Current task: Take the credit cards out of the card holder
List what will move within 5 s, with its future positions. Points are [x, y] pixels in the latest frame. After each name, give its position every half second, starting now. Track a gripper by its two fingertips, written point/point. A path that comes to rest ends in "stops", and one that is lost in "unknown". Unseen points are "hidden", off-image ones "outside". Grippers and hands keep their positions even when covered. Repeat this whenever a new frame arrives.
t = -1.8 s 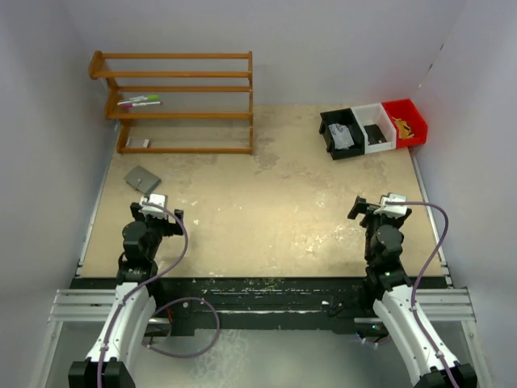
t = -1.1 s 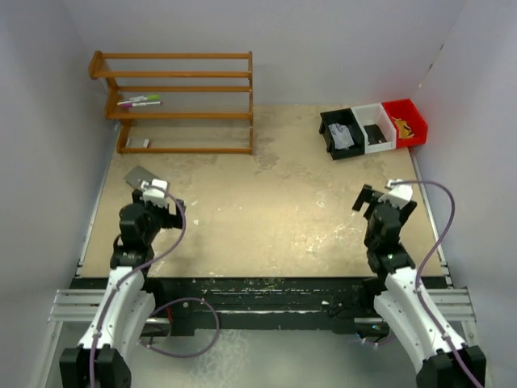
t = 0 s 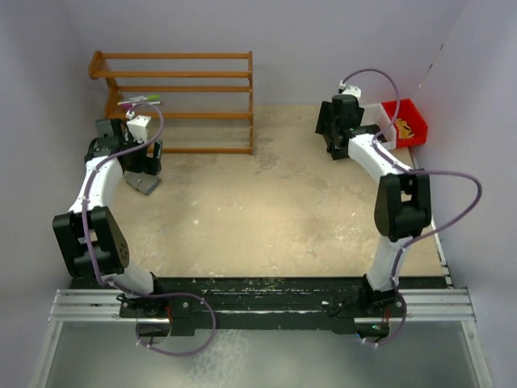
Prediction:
grey card holder: [143, 179] [143, 179] [143, 179] [143, 179] [143, 179] [142, 178] [158, 193] [175, 210] [177, 212] stops
black, white and red bin set: [373, 129] [373, 129] [349, 154] [322, 182] [306, 198] [296, 208] stops
robot's left gripper: [135, 164]/[161, 168] [135, 169]/[160, 173] [133, 174]/[157, 177] [133, 173]/[157, 178] [133, 172]/[154, 183] [135, 169]/[154, 181] [148, 184]/[164, 198] [166, 183]/[178, 201] [154, 194]/[172, 200] [160, 204]/[168, 205] [169, 203]/[169, 203]
robot's right gripper: [326, 124]/[348, 130] [327, 134]/[335, 135] [318, 146]/[319, 146] [267, 187]/[268, 187] [226, 207]/[247, 209] [224, 202]/[254, 204] [226, 212]/[255, 213] [229, 217]/[259, 219] [233, 222]/[263, 224] stops

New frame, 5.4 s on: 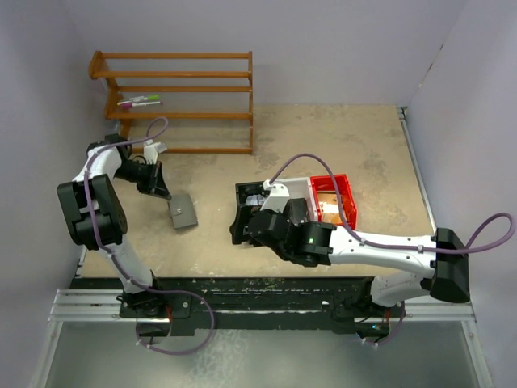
grey card holder: [183, 211] [197, 195] [214, 199] [217, 202] [218, 198] [219, 195] [217, 193] [213, 194] [215, 190] [218, 181] [210, 192]
robot's left gripper: [173, 197]/[173, 197] [195, 183]/[195, 183] [207, 188]/[207, 188] [208, 192]/[208, 192] [208, 193]/[208, 193] [201, 191]/[209, 210] [209, 202]/[211, 218] [211, 209]/[211, 212] [211, 214]/[211, 217] [186, 172]/[204, 196] [191, 180]/[206, 198]
robot's right gripper: [229, 226]/[258, 226] [223, 215]/[243, 207] [227, 213]/[237, 197] [223, 211]/[228, 193] [215, 197]/[215, 195] [228, 194]/[228, 192] [212, 181]/[213, 179] [217, 184]/[224, 173] [211, 181]/[212, 178] [227, 160]/[230, 159] [209, 174]/[213, 174]

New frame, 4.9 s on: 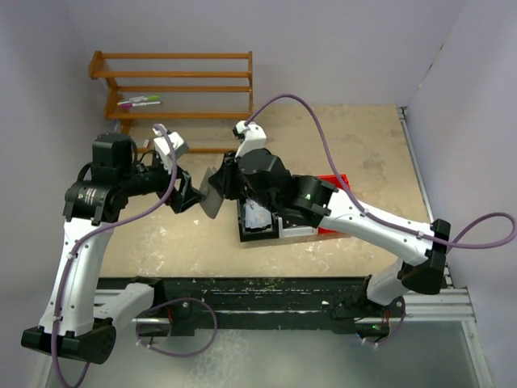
grey card holder: [212, 192] [204, 192] [205, 199] [205, 206] [212, 206] [219, 209] [220, 214] [221, 213] [206, 216] [208, 204] [198, 217]
robot's left gripper: [189, 177]/[205, 197] [194, 187]/[204, 200] [195, 194]/[197, 196] [187, 187]/[187, 187] [185, 185]/[202, 200] [198, 193]/[210, 214] [200, 193]/[204, 198] [204, 197]/[204, 197] [198, 191]/[198, 191] stops
robot's right gripper: [212, 175]/[216, 174] [202, 175]/[207, 175] [199, 180]/[203, 179] [199, 191]/[203, 191] [216, 193]/[219, 193] [217, 191]/[220, 190] [219, 199]/[222, 198] [222, 202]/[231, 195] [218, 199]/[239, 182] [190, 228]/[213, 202] [173, 228]/[198, 204]

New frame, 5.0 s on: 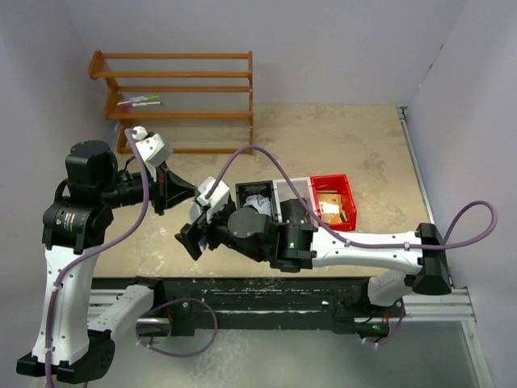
grey card holder: [199, 217] [195, 217] [220, 205] [226, 205] [221, 208] [218, 211] [215, 215] [214, 215] [216, 212] stops
robot's left gripper: [199, 191]/[199, 191] [197, 186]/[200, 191] [196, 181]/[207, 210] [199, 202]/[205, 231] [198, 206]/[203, 229] [199, 196]/[205, 220] [207, 202]/[209, 212] [210, 207]/[210, 207] [213, 204]/[213, 204] stops
robot's right gripper: [173, 230]/[199, 205] [196, 208]/[196, 208] [237, 191]/[237, 191] [233, 202]/[233, 202] [224, 206]/[224, 206] [218, 207]/[218, 207] [216, 210]/[216, 210] [213, 212]/[213, 212] [237, 195]/[239, 177] [239, 206]/[242, 184] [228, 214]/[231, 192]

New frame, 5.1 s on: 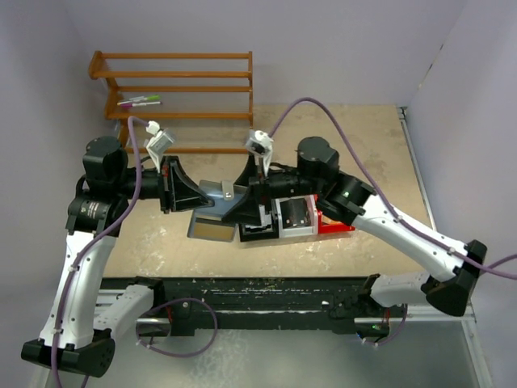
grey card holder: [217, 211] [218, 204] [230, 178] [232, 177] [232, 175] [233, 172] [228, 179] [231, 185] [232, 189] [232, 192] [232, 196]
gold credit card with black stripe: [214, 230] [216, 223] [220, 189] [220, 186] [222, 184] [223, 178] [219, 184] [222, 190] [223, 194] [222, 198] [221, 201]
robot's left gripper: [214, 201]/[214, 201] [215, 195]/[213, 211] [216, 202]/[214, 214] [218, 197]/[216, 205] [218, 198]/[218, 199] [219, 188]/[219, 189] [215, 196]/[216, 196] [218, 203]/[219, 204] [218, 205]/[219, 206] [218, 205]/[218, 207] [217, 211]/[216, 213]
robot's right gripper: [220, 216]/[223, 196] [219, 200]/[219, 200] [235, 173]/[235, 173] [237, 172]/[237, 172] [238, 173]/[238, 172] [260, 147]/[271, 145] [240, 164]/[249, 160] [234, 187]/[239, 183] [232, 189]/[234, 187] [230, 188]/[230, 188] [230, 196]/[230, 196]

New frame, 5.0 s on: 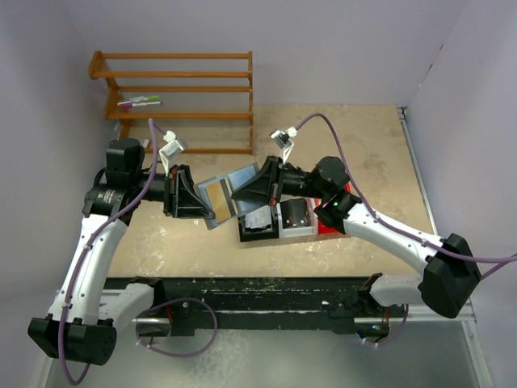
grey card holder: [232, 196] [230, 197] [220, 209] [222, 209] [222, 207] [220, 207] [225, 208] [227, 206] [228, 199] [227, 191] [222, 192]
gold credit card with black stripe: [221, 201] [219, 203] [212, 216] [214, 215] [217, 213] [216, 215] [219, 214] [224, 211] [236, 200] [285, 179] [337, 193]
robot's left gripper: [217, 211]/[216, 213] [216, 213]/[215, 215] [218, 213]/[212, 224] [215, 217]/[211, 224] [215, 216]/[212, 222] [213, 218]/[211, 224] [214, 218]/[212, 223] [215, 216]/[213, 219] [216, 210]/[215, 213] [215, 197]/[216, 199] [210, 199]/[212, 202]
robot's right gripper: [230, 196]/[230, 196] [228, 199]/[228, 198] [217, 210]/[216, 210] [226, 214]/[224, 208] [226, 213]/[225, 206] [226, 213]/[225, 211] [230, 212]/[230, 212] [236, 209]/[235, 208] [238, 202]/[238, 202] [296, 174]/[296, 174] [341, 197]/[341, 197]

